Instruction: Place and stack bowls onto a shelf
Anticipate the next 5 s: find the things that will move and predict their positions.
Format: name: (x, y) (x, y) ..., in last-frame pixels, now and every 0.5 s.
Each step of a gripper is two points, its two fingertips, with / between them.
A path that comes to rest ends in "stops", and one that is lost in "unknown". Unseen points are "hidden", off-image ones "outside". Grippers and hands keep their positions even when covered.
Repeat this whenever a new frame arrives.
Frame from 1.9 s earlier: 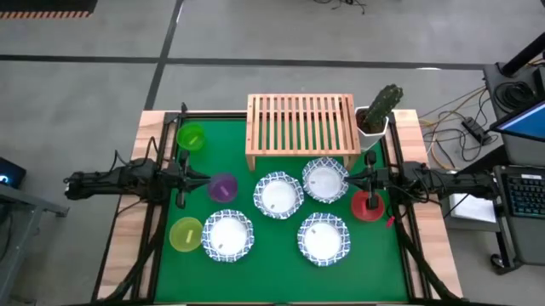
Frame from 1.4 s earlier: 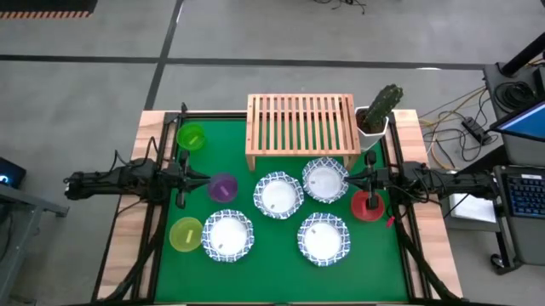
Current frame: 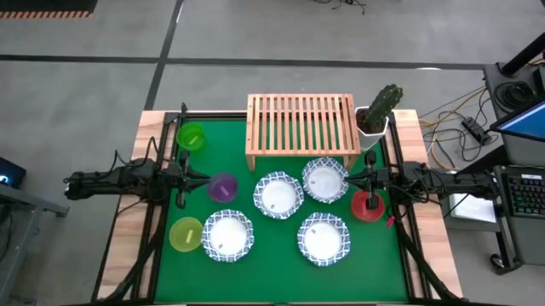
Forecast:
robot's left gripper: (211, 178)/(211, 180) (211, 178)/(211, 180) (209, 174)/(209, 175) (206, 155)/(206, 156) (208, 162)/(208, 162) (207, 176)/(207, 176) (203, 189)/(203, 189) (214, 191)/(214, 191) (217, 188)/(217, 189) (218, 176)/(218, 176) (218, 168)/(218, 168)
robot's right gripper: (342, 181)/(342, 181) (342, 181)/(342, 181) (342, 179)/(342, 179) (344, 164)/(344, 164) (344, 167)/(345, 166) (339, 175)/(339, 174) (332, 182)/(332, 181) (329, 203)/(329, 202) (317, 209)/(316, 208) (317, 209)/(317, 208) (317, 199)/(317, 198)

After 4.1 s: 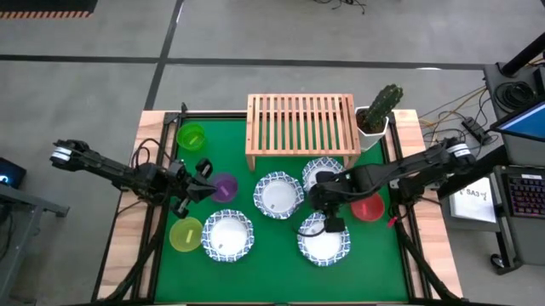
robot's left gripper: (217, 188)/(217, 188) (219, 171)/(219, 171) (218, 167)/(218, 167) stops
robot's right gripper: (316, 210)/(316, 209) (317, 208)/(317, 207) (317, 199)/(317, 198) (317, 199)/(317, 198) (314, 199)/(314, 193) (313, 201)/(315, 192) (314, 204)/(316, 196) (315, 206)/(317, 197) (315, 204)/(317, 196) (314, 200)/(316, 193) (315, 197)/(315, 197)

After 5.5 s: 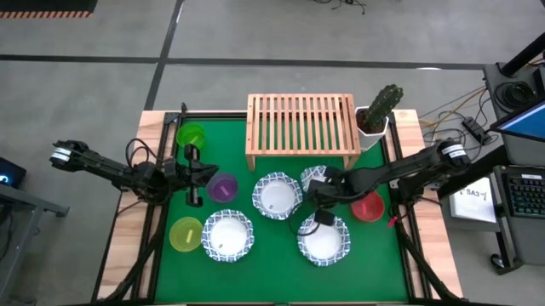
blue-patterned paper bowl: (323, 186) (312, 185) (304, 140) (313, 129) (323, 119) stops
robot's left gripper: (218, 167)/(218, 167) (217, 167)/(217, 167) (217, 167)/(217, 167) (217, 167)/(217, 167) (217, 167)/(217, 167) (217, 164)/(217, 165) (231, 163)/(231, 163) (208, 179)/(208, 179) (211, 175)/(213, 178) (214, 174)/(220, 180) (215, 177)/(216, 178)
robot's right gripper: (317, 199)/(317, 199) (314, 198)/(314, 198) (308, 159)/(308, 159) (319, 132)/(319, 132) (320, 134)/(322, 130) (312, 140)/(316, 131) (310, 169)/(312, 159) (312, 180)/(314, 170) stops

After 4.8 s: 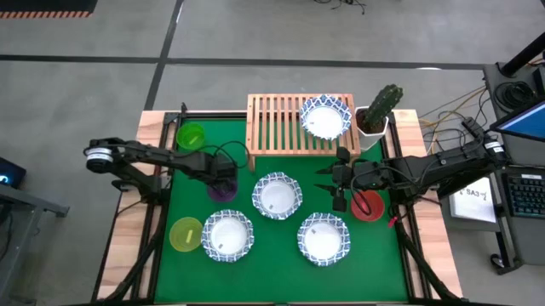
purple plastic bowl: (222, 188) (222, 178) (227, 163) (252, 127) (268, 115) (272, 118) (272, 118) (276, 117) stops
robot's left gripper: (214, 175)/(218, 179) (211, 174)/(211, 174) (218, 149)/(218, 149) (245, 109)/(245, 109) (260, 101)/(260, 101) (259, 101)/(262, 106) (246, 115)/(247, 118) (258, 118)/(258, 118) (220, 138)/(220, 138) (200, 138)/(203, 140) (199, 139)/(205, 143)

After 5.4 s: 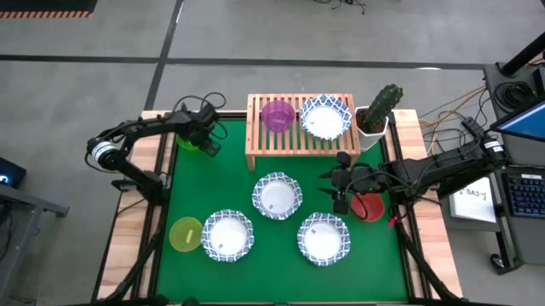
green plastic bowl: (191, 137) (194, 135) (216, 115) (258, 114) (277, 111) (282, 107) (277, 106) (277, 112) stops
robot's left gripper: (202, 142)/(205, 145) (203, 144)/(203, 144) (225, 127)/(225, 127) (260, 131)/(260, 131) (279, 129)/(279, 129) (283, 123)/(283, 123) (280, 118)/(280, 119) (278, 114)/(280, 121) (251, 165)/(252, 171) (241, 196)/(240, 202) (235, 178)/(235, 185)
robot's right gripper: (316, 188)/(317, 178) (316, 188)/(316, 178) (316, 187)/(316, 177) (318, 188)/(318, 178) (321, 189)/(321, 179) (321, 189)/(321, 179) (321, 189)/(321, 179) (321, 189)/(321, 179) (320, 188)/(321, 178) (319, 192)/(320, 184) (319, 200)/(321, 193)

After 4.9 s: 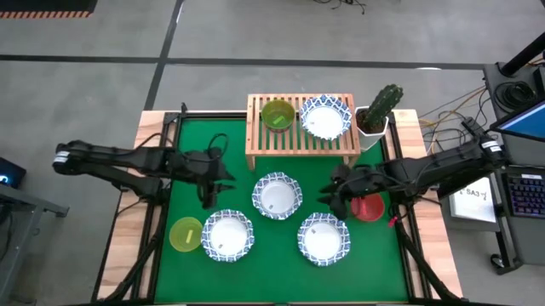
blue-patterned paper bowl: (277, 196) (277, 196) (277, 196) (272, 192) (267, 188) (262, 183) (326, 105) (326, 107) (321, 115) stops
robot's left gripper: (236, 180)/(236, 187) (234, 176)/(234, 182) (235, 176)/(235, 182) (228, 184)/(228, 190) (222, 177)/(223, 183) (224, 173)/(225, 179) stops
robot's right gripper: (317, 200)/(319, 193) (313, 203)/(316, 195) (287, 213)/(287, 203) (284, 220)/(283, 211) (282, 216)/(282, 216) (277, 205)/(277, 205) (328, 128)/(328, 127) (324, 129)/(324, 127) (320, 135)/(324, 127) (316, 128)/(316, 128) (315, 130)/(315, 130)

